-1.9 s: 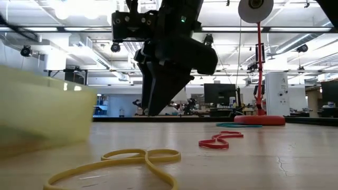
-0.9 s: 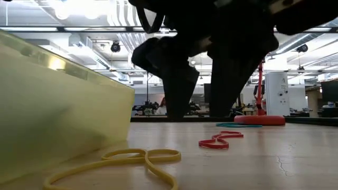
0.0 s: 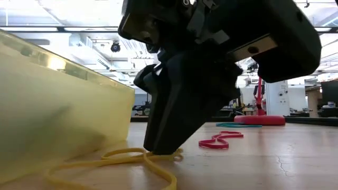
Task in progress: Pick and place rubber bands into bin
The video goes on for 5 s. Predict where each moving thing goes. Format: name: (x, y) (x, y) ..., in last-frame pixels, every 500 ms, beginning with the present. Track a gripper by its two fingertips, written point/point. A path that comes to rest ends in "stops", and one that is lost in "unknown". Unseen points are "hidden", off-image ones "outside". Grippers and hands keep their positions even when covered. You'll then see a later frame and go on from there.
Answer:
yellow rubber band: (121, 168) (129, 167) hidden hidden hidden hidden hidden hidden hidden hidden hidden
red rubber band: (220, 140) (220, 140) (220, 140) (220, 140) (220, 140) (220, 140) (220, 140) (221, 140) (222, 140) (226, 137) (229, 135)
robot's left gripper: outside outside outside outside outside outside outside outside outside (85, 10)/(82, 5) (73, 38)/(72, 37)
robot's right gripper: (170, 182)/(162, 177) (177, 154)/(177, 154) (149, 31)/(149, 31) (78, 5)/(78, 5) (119, 46)/(113, 57) (218, 104)/(197, 109) (229, 126)/(209, 125) (229, 143)/(210, 139) (228, 152)/(225, 151) (217, 133)/(217, 133) (225, 135)/(225, 135)

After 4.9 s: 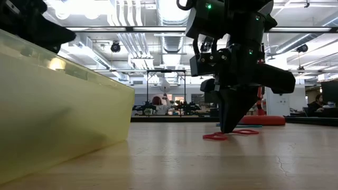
red rubber band: (229, 135) (229, 135) (229, 134) (229, 134) (229, 134) (228, 134) (227, 134) (226, 133) (227, 133) (219, 115) (167, 69)
robot's left gripper: (76, 40)/(75, 38) (76, 55)/(75, 54) (81, 56)/(81, 55) (84, 53)/(84, 52) (85, 60)/(86, 60) (87, 69)/(87, 69) (92, 61)/(92, 60) (74, 46)/(73, 45) (77, 53)/(75, 52) stops
robot's right gripper: (226, 135)/(225, 135) (224, 134)/(224, 134) (223, 134)/(223, 134) (223, 133)/(223, 133) (222, 133)/(222, 133) (221, 133)/(221, 133) (218, 132)/(218, 132) (217, 131)/(217, 131) (217, 131)/(217, 131) (220, 127)/(220, 127) (159, 55)/(159, 55)

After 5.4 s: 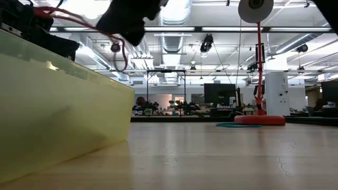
red rubber band: (92, 32) (66, 58) hidden hidden hidden hidden hidden hidden hidden hidden hidden
teal rubber band: (232, 125) (232, 125) (232, 125) (232, 125) (232, 125) (232, 125) (232, 125) (233, 124) (212, 118) (159, 104) (106, 90)
robot's right gripper: (101, 29)/(101, 29) (53, 43)/(53, 45) (133, 66)/(132, 70) (204, 94)/(203, 96) (231, 109)/(228, 109) (236, 120)/(236, 119) (239, 128)/(239, 127) (238, 132)/(238, 131) (233, 131)/(233, 131) (177, 61)/(177, 61) (90, 15)/(90, 15)

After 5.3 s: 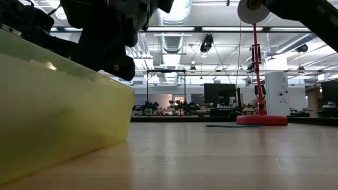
teal rubber band: (234, 126) (234, 126) (234, 126) (234, 126) (234, 126) (235, 126) (237, 127) (176, 71) (117, 34) (99, 42) hidden
robot's right gripper: (70, 66)/(70, 67) (136, 55)/(133, 62) (198, 104)/(197, 105) (223, 113)/(221, 111) (244, 133)/(240, 131) (243, 137)/(242, 137) (240, 133)/(240, 133) (153, 28)/(153, 28) outside outside outside/(100, 8)

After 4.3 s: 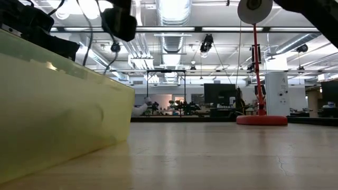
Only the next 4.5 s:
robot's right gripper: outside outside/(88, 15) outside outside/(206, 7) (257, 22)/(255, 27) (268, 14)/(266, 19) outside outside (285, 15)/(279, 20) (286, 27)/(279, 31)

